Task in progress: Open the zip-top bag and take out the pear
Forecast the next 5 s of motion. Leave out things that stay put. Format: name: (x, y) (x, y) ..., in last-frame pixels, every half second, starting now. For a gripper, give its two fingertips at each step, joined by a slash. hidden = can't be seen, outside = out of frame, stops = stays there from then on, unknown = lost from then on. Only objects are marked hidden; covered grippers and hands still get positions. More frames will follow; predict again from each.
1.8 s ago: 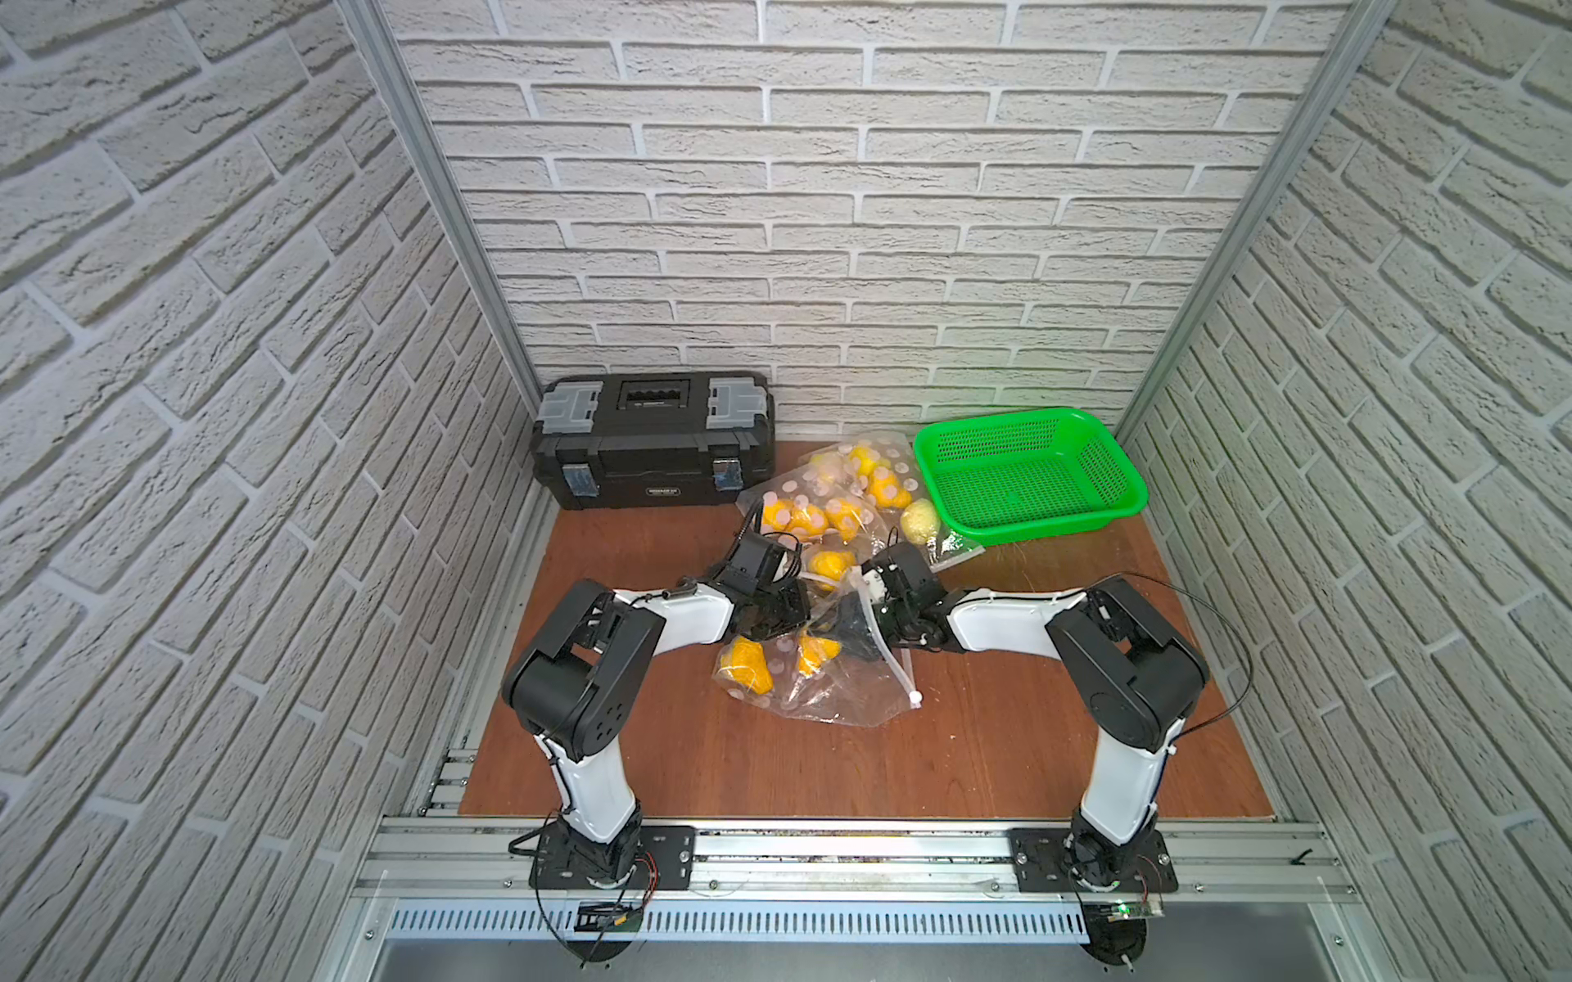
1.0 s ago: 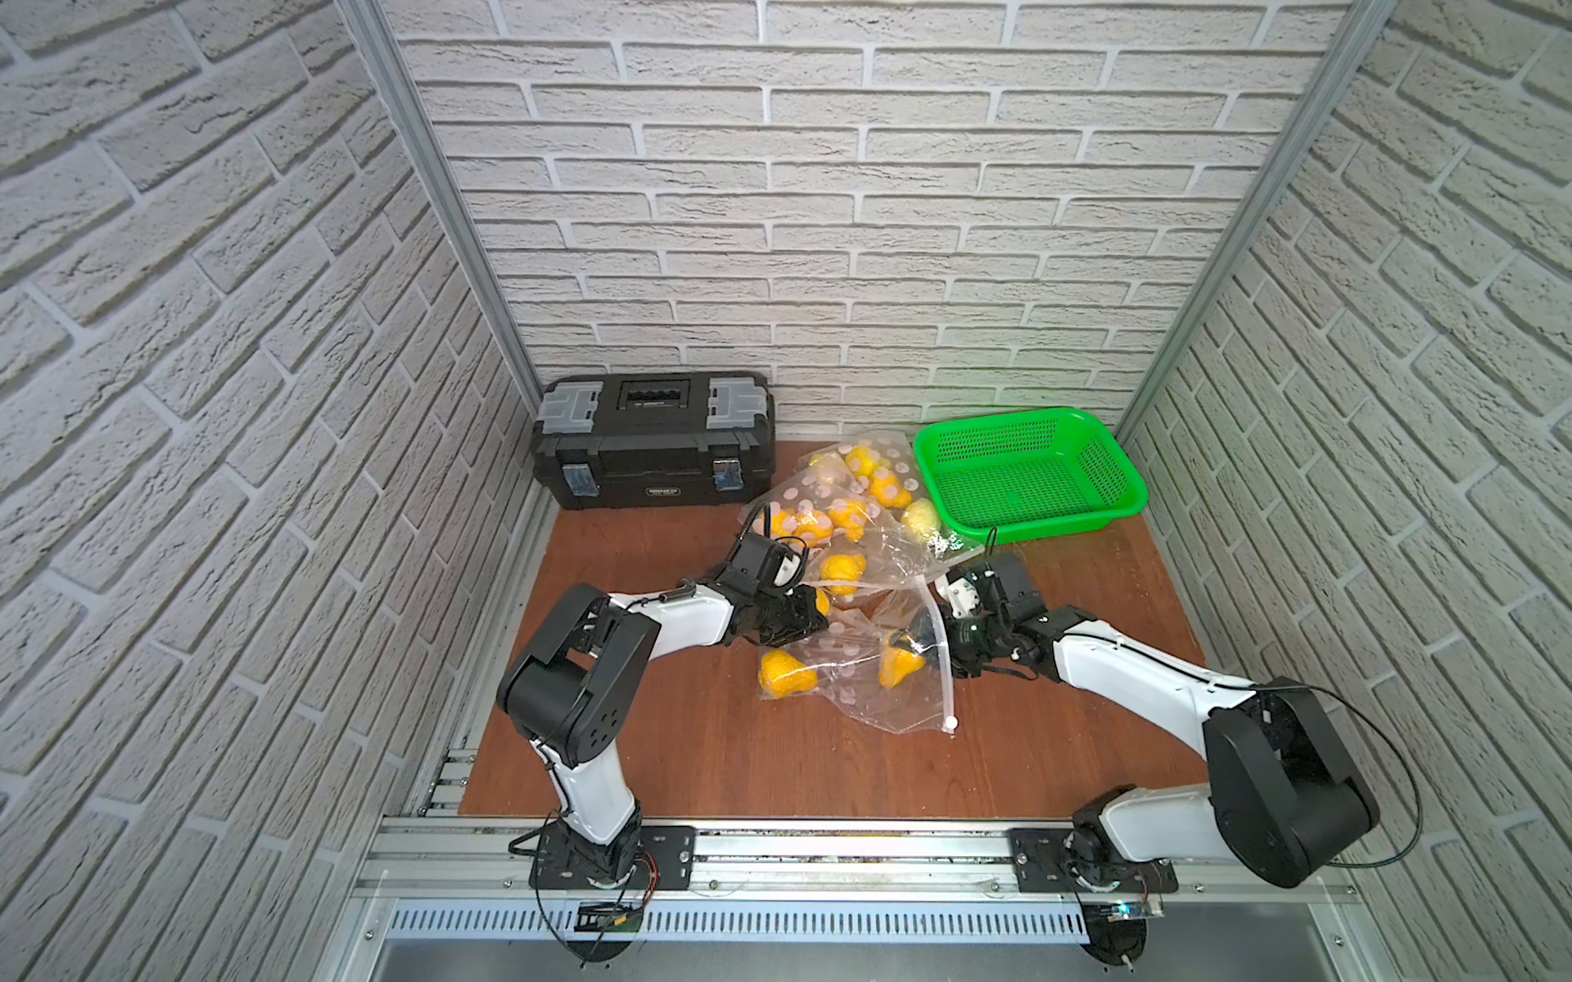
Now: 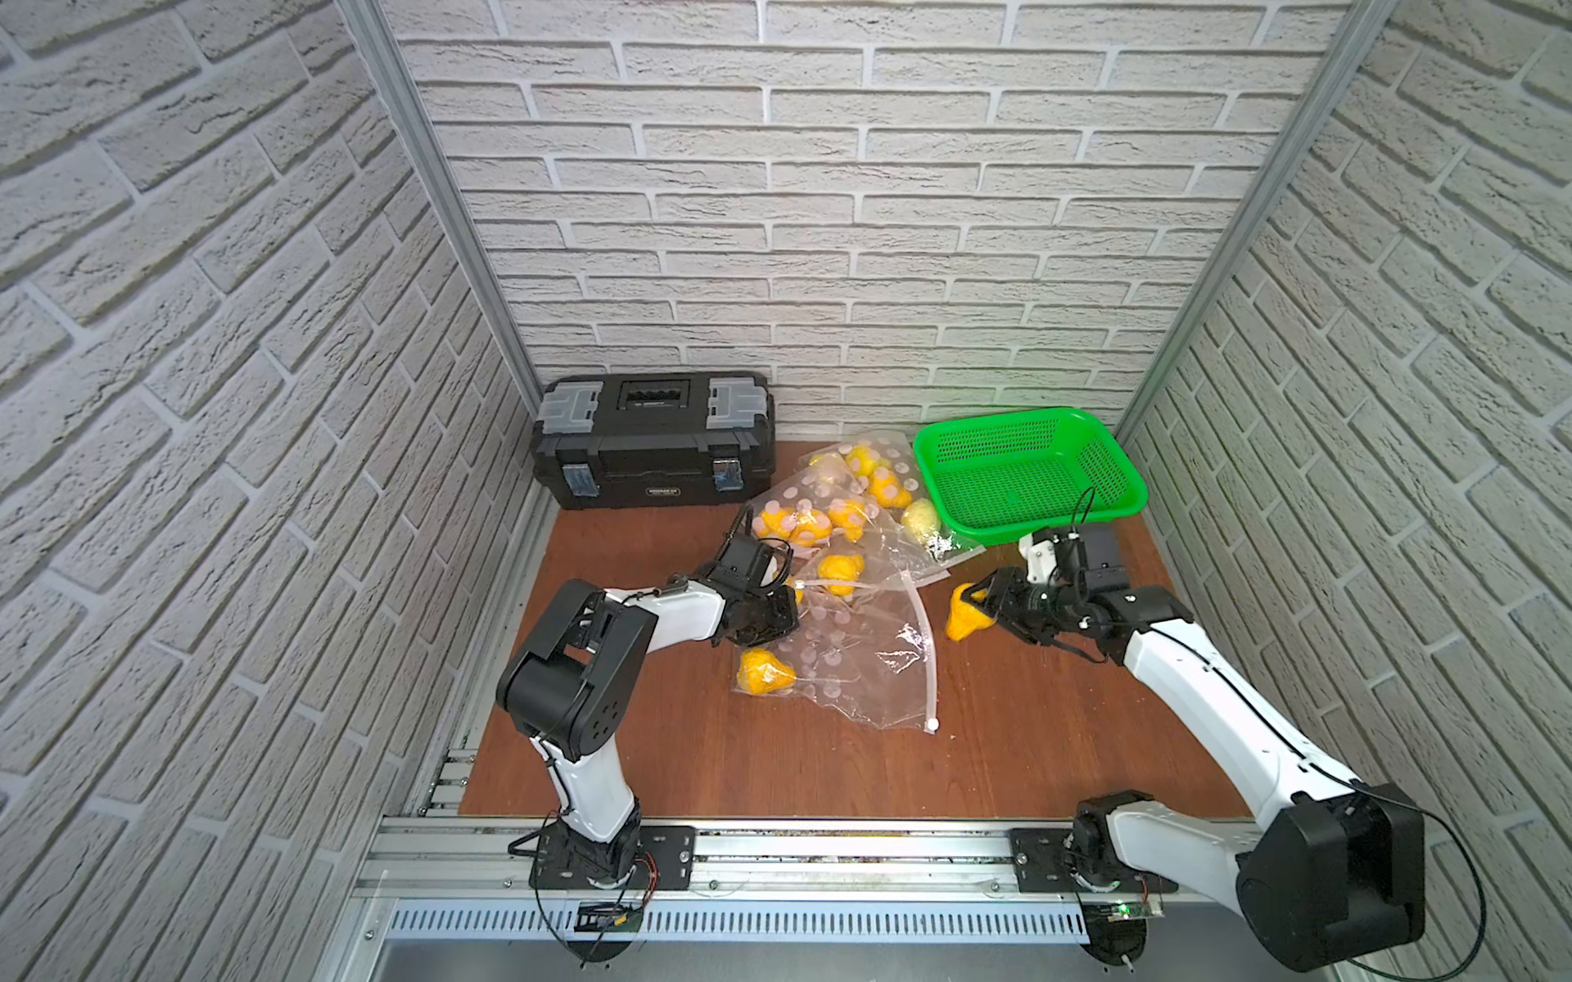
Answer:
yellow pear: (968, 614) (987, 484) (953, 476) stops
yellow pear: (781, 599) (769, 604) (764, 604) (759, 604) (759, 612) (765, 621) (767, 620) (767, 611) (776, 626) (789, 653) (790, 651)
robot's left gripper: (793, 627)/(793, 627) (776, 637)/(779, 637) (761, 620)/(776, 616) (716, 605)/(746, 592) (732, 592)/(761, 578) (762, 587)/(762, 587) (754, 576)/(754, 576) (760, 561)/(760, 561) (744, 578)/(744, 578) (732, 575)/(753, 569) (747, 593)/(755, 591)
robot's right gripper: (967, 596)/(987, 611) (987, 469)/(1006, 485) (950, 458)/(970, 476) (957, 448)/(990, 473) (952, 486)/(982, 501) (892, 599)/(916, 611) (921, 606)/(922, 606) (946, 625)/(946, 625) (951, 619)/(951, 619) (951, 615)/(978, 628) (976, 647)/(985, 652)

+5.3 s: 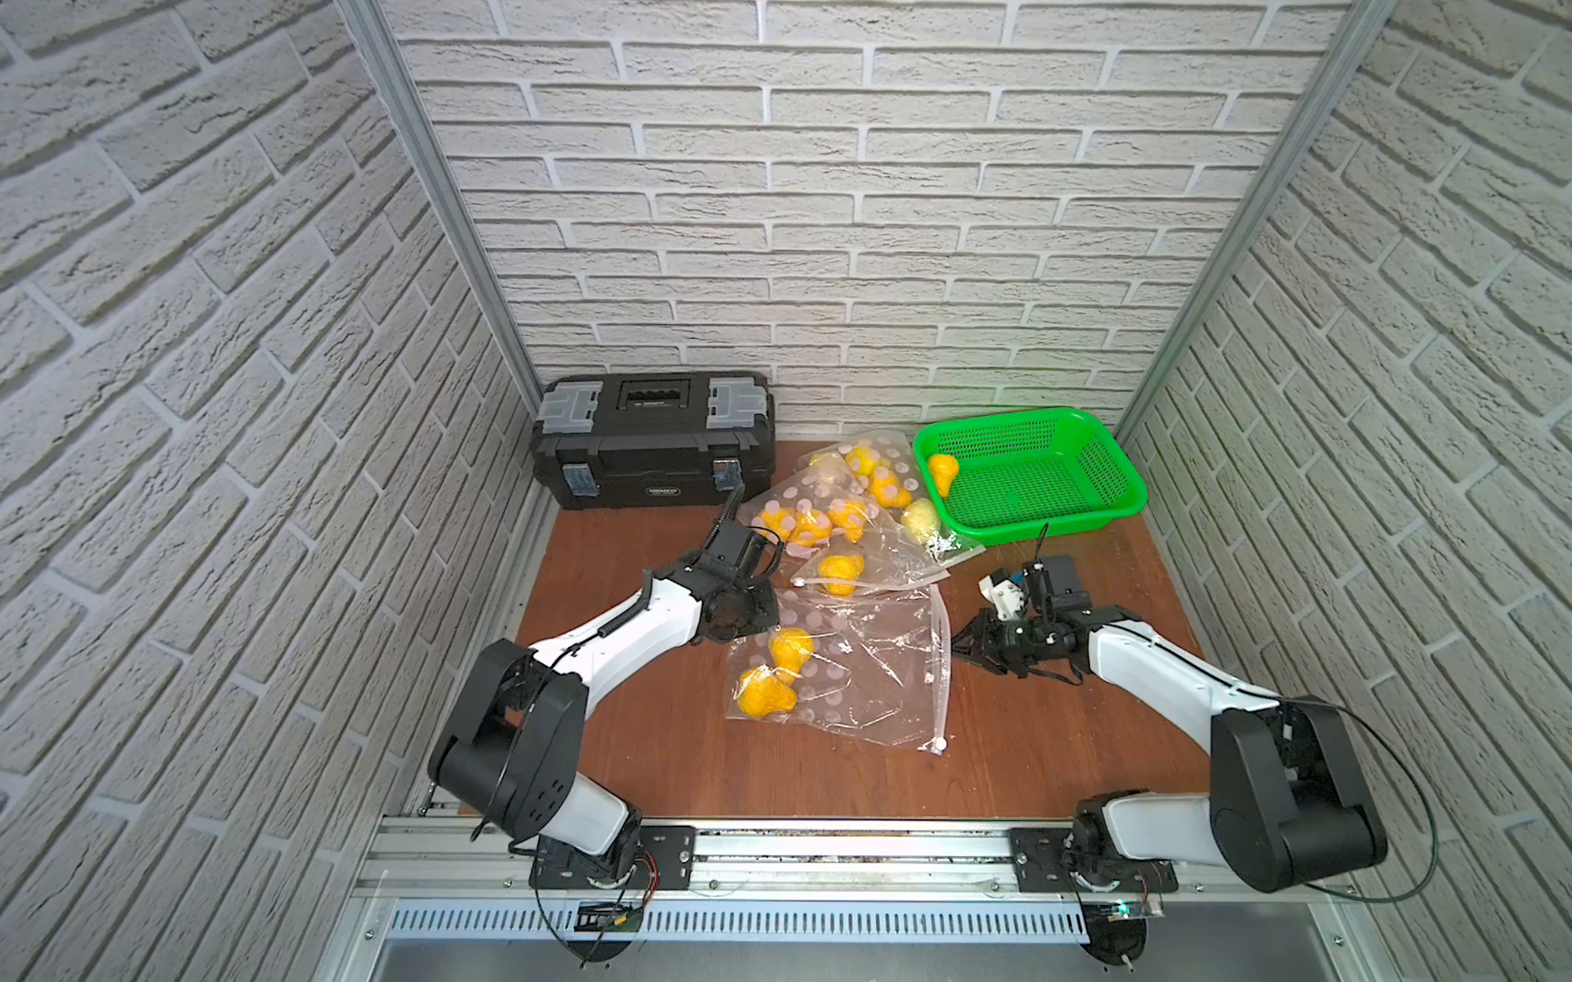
clear dotted zip-top bag: (845, 665) (835, 679) (825, 686) (816, 681) stops
yellow pear: (791, 651) (800, 663) (801, 672) (795, 678) (789, 682) (791, 681) (793, 683) (792, 687) (790, 689) (786, 684) (782, 679)
robot's left gripper: (764, 619)/(767, 618) (791, 635)/(791, 635) (797, 641)/(797, 641) (801, 636)/(801, 636) (787, 641)/(792, 639) (763, 619)/(783, 612) (824, 642)/(851, 644) (846, 652)/(848, 653) (792, 656)/(822, 668) (811, 658)/(812, 658) (808, 635)/(808, 635)
robot's right gripper: (945, 649)/(952, 653) (877, 659)/(884, 663) (838, 684)/(843, 685) (816, 679)/(818, 681) (805, 630)/(806, 632) (847, 656)/(849, 657) (861, 674)/(863, 675) (862, 674)/(863, 674) (862, 679)/(863, 679) (857, 683)/(861, 684) (835, 688)/(841, 690)

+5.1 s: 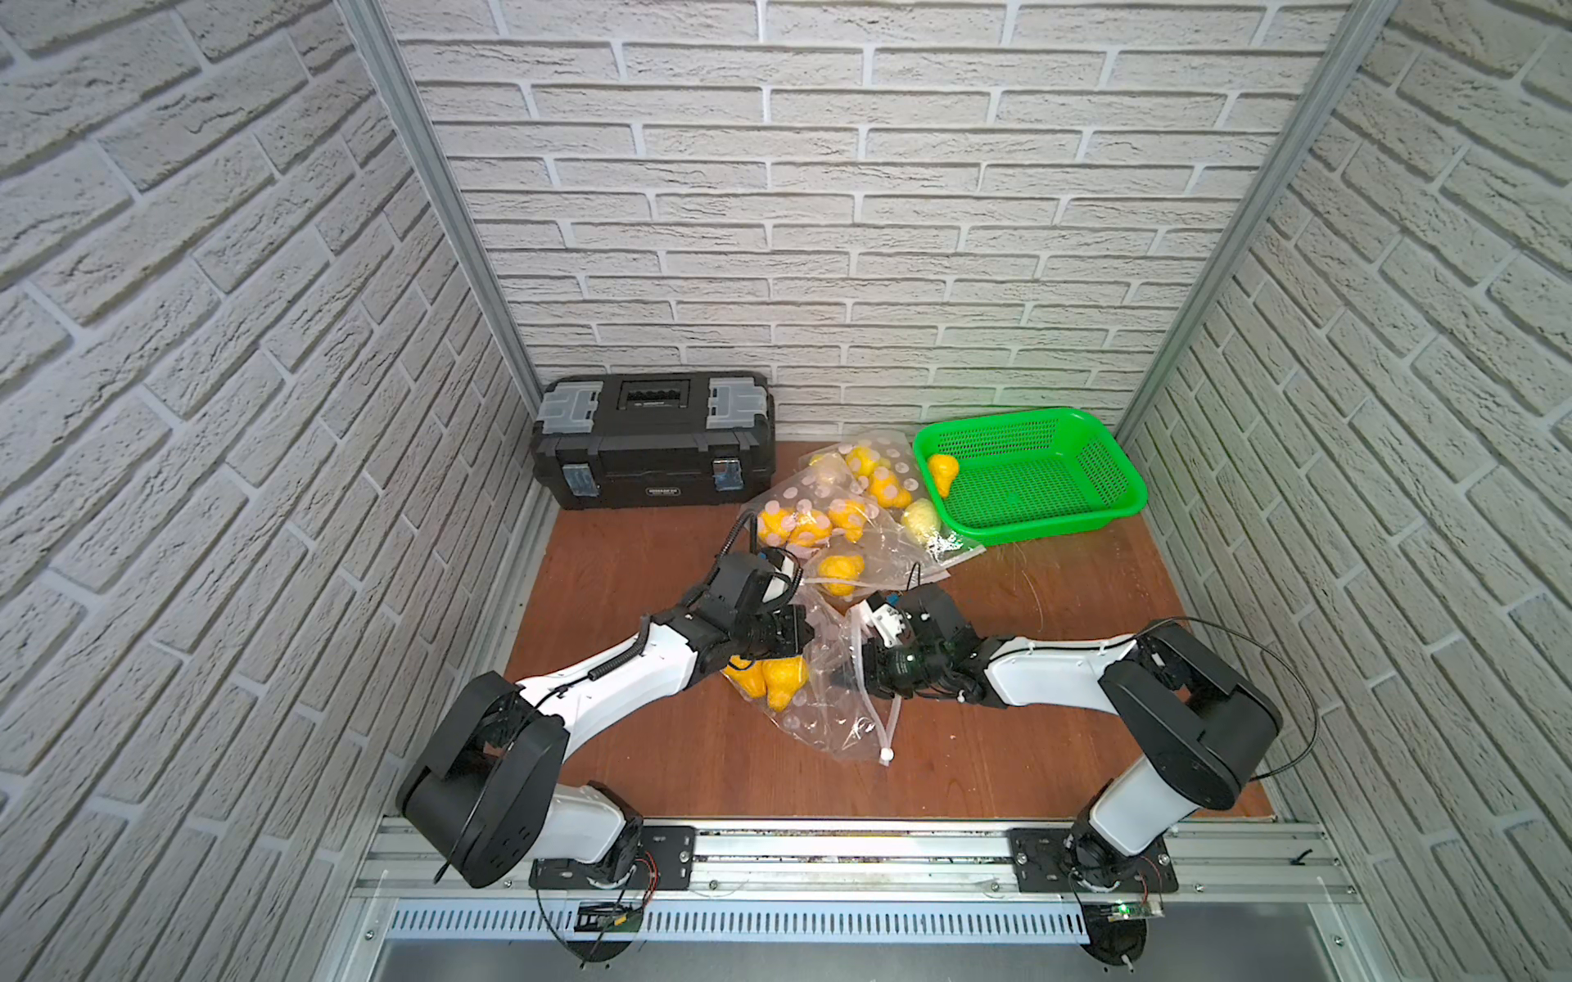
clear dotted zip-top bag: (813, 678) (821, 662) (825, 653) (816, 652) (800, 652) (794, 650) (790, 647) (797, 644) (818, 643) stops
yellow pear: (781, 678) (800, 667) (806, 665) (800, 668) (792, 670) (791, 669) (794, 666) (836, 655) (884, 636) (876, 641) (921, 620)
robot's left gripper: (813, 634)/(813, 634) (830, 618)/(830, 618) (839, 615)/(839, 615) (832, 618)/(832, 618) (826, 621)/(826, 621) (815, 625)/(815, 625) (802, 619)/(802, 619) (758, 631)/(758, 631) stops
robot's right gripper: (830, 681)/(835, 683) (828, 658)/(832, 659) (832, 630)/(838, 632) (798, 662)/(819, 662) (781, 676)/(816, 669) (786, 678)/(819, 670) (777, 665)/(807, 658) (832, 657)/(853, 655) (876, 645)/(894, 646) (866, 648)/(883, 651) (907, 660)/(927, 663)

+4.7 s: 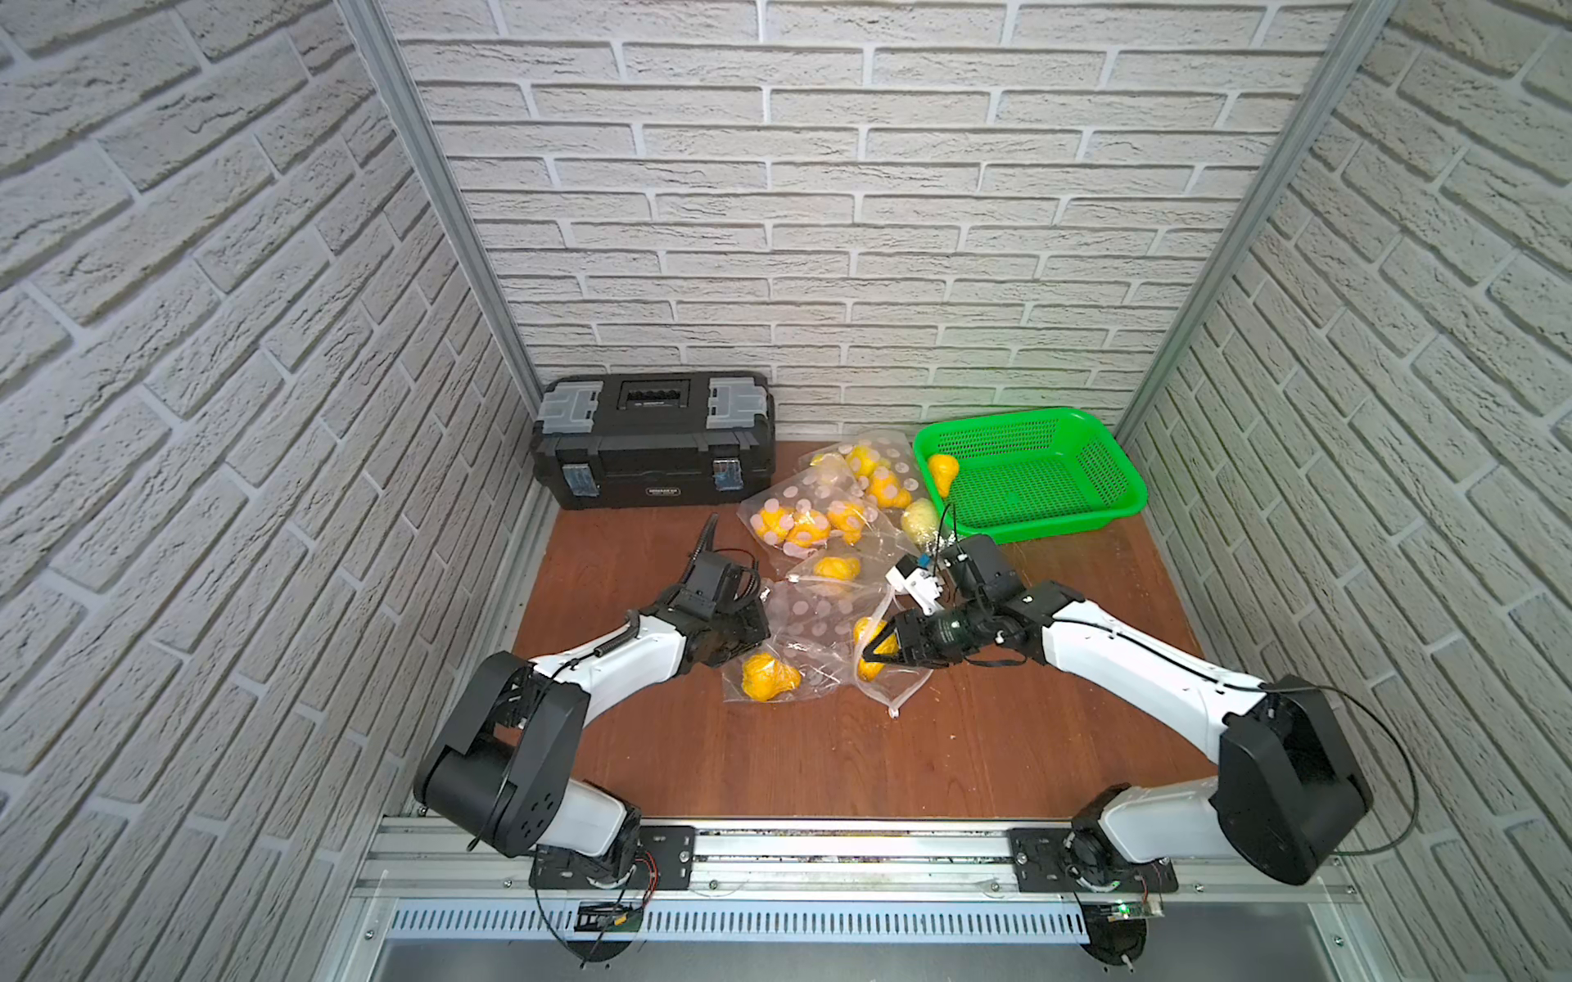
clear dotted zip-top bag: (820, 643) (811, 646) (816, 646) (813, 653) (814, 660) (816, 665) (817, 665) (811, 664) (795, 661) stops
yellow pear: (872, 643) (963, 599) (980, 476) stops
yellow pear: (769, 675) (754, 682) (754, 682) (749, 687) (742, 692) (744, 692) (750, 692) stops
robot's left gripper: (763, 630)/(763, 630) (750, 639)/(750, 639) (745, 632)/(755, 628) (735, 630)/(756, 623) (716, 631)/(745, 621) (691, 661)/(721, 649) (683, 691)/(717, 674) (704, 682)/(731, 666) (730, 663)/(735, 660) (747, 654)/(747, 654) (754, 652)/(754, 652)
robot's right gripper: (867, 655)/(885, 657) (954, 608)/(976, 615) (975, 481)/(997, 490) (967, 480)/(987, 489) (974, 465)/(1006, 476) (947, 515)/(971, 520) (951, 641)/(964, 643) (894, 664)/(903, 666) (828, 679)/(836, 679) (786, 677)/(789, 676) (776, 670)/(778, 669)

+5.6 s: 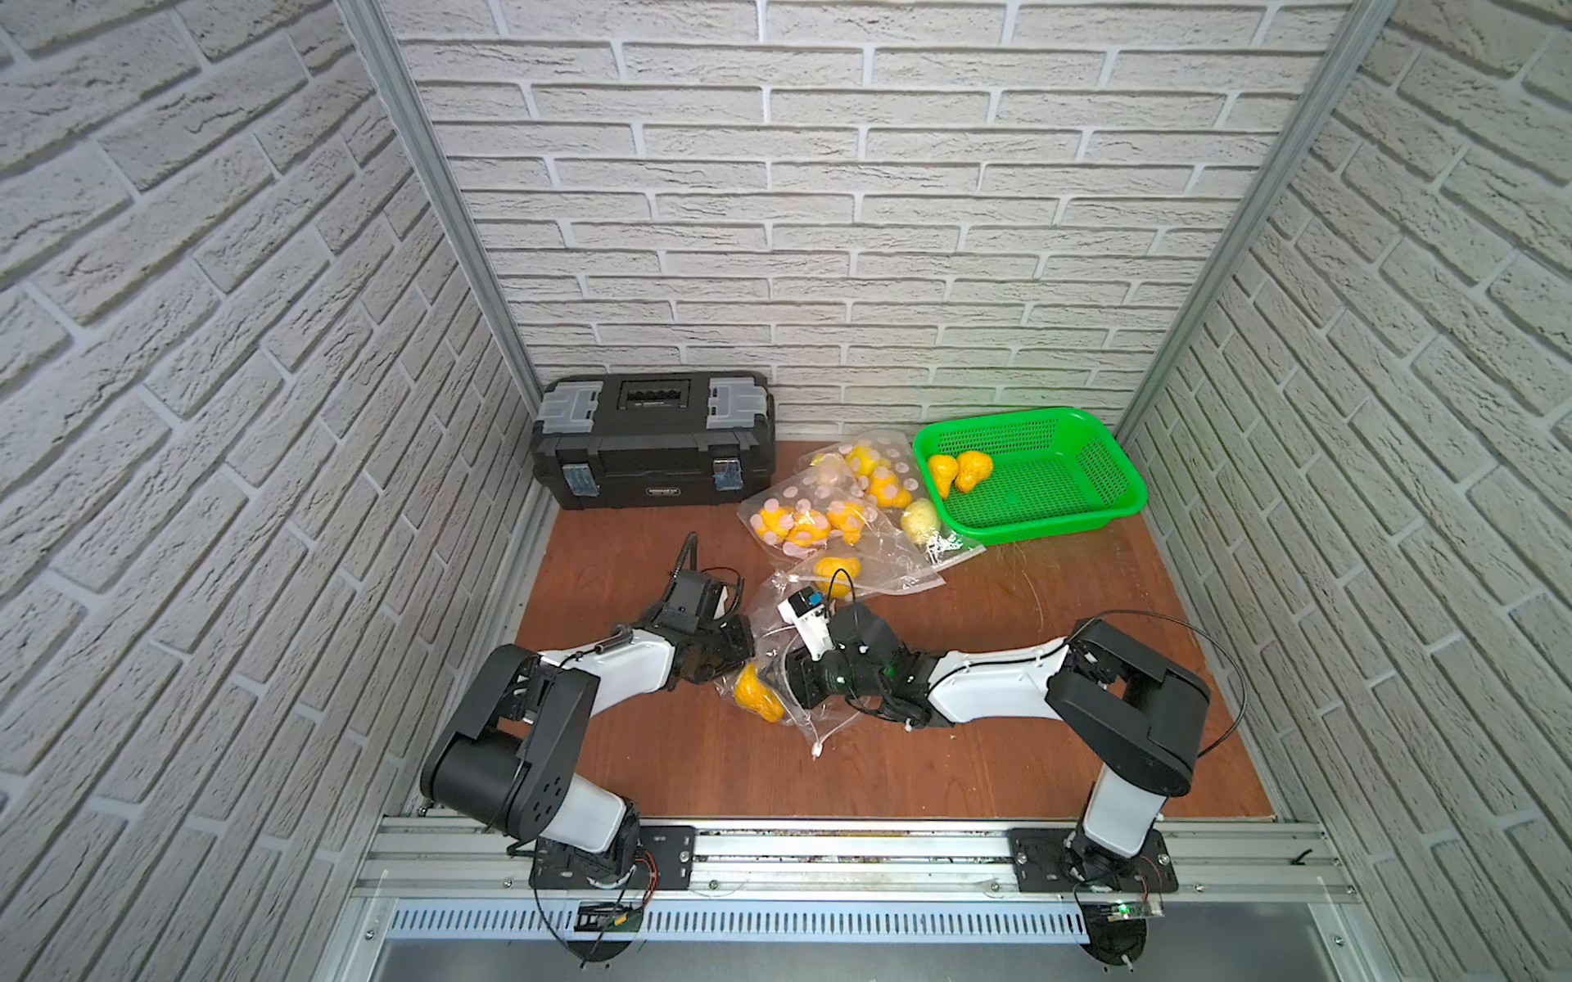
yellow pear: (759, 692) (754, 696) (764, 688) (764, 683) (761, 688) (759, 693) (757, 695) (769, 690) (790, 667) (789, 658) (798, 654)
robot's right gripper: (758, 678)/(771, 669) (737, 694)/(762, 674) (792, 666)/(805, 660) (782, 685)/(787, 683) (773, 692)/(779, 689) (758, 682)/(770, 676) (729, 693)/(757, 676) (753, 696)/(786, 673) (822, 685)/(837, 677) (789, 671)/(812, 654) (772, 675)/(791, 661)

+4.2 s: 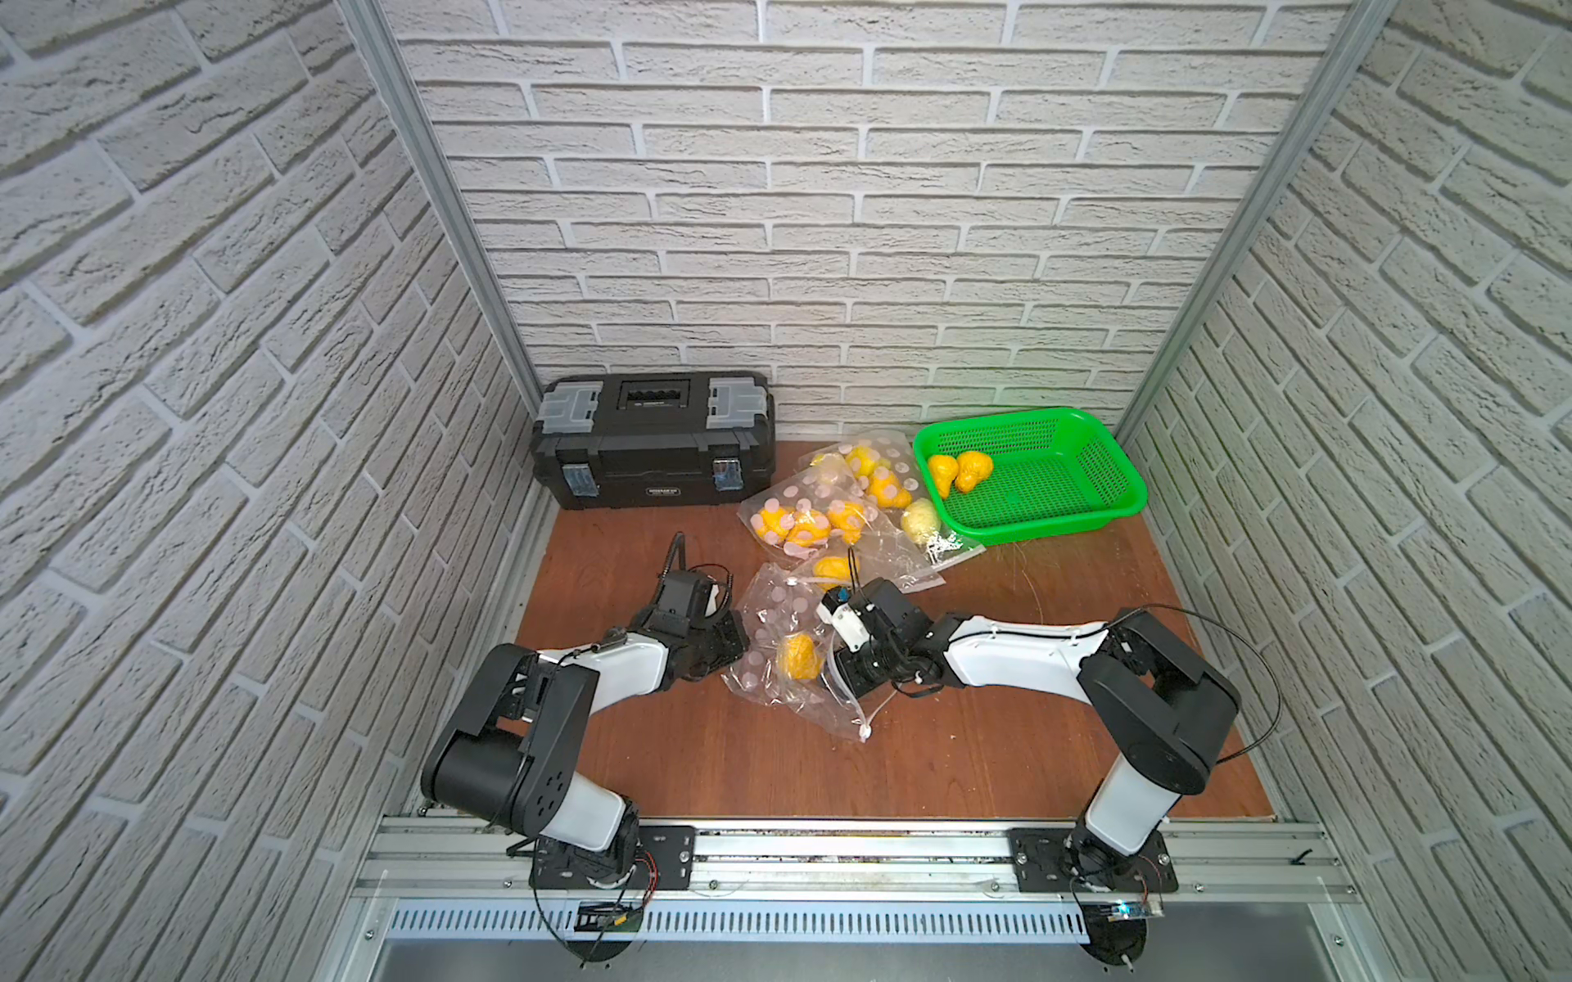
clear dotted zip-top bag: (796, 653) (784, 649) (785, 651) (779, 656) (774, 658) (801, 662) (753, 647) (684, 627) (637, 592) (621, 586) (619, 588)
yellow pear: (798, 658) (783, 658) (821, 649) (895, 616) (981, 499) (1011, 470) (1014, 469) (1014, 469) hidden (1014, 469) (1014, 469)
robot's left gripper: (745, 643)/(745, 643) (745, 643)/(745, 643) (733, 646)/(733, 646) (700, 649)/(700, 649) (696, 654)/(696, 654) (723, 654)/(723, 654) (728, 659)/(728, 659) (615, 607)/(615, 607) (545, 555)/(545, 555) (513, 544)/(546, 539) (597, 555)/(629, 546)
robot's right gripper: (818, 683)/(838, 672) (773, 672)/(796, 653) (796, 672)/(816, 659) (882, 636)/(904, 631) (967, 497)/(991, 502) (998, 464)/(1019, 472) (993, 458)/(1028, 475) (1007, 439)/(1046, 455) (925, 497)/(963, 501) (875, 588)/(905, 566) (845, 604)/(854, 565)

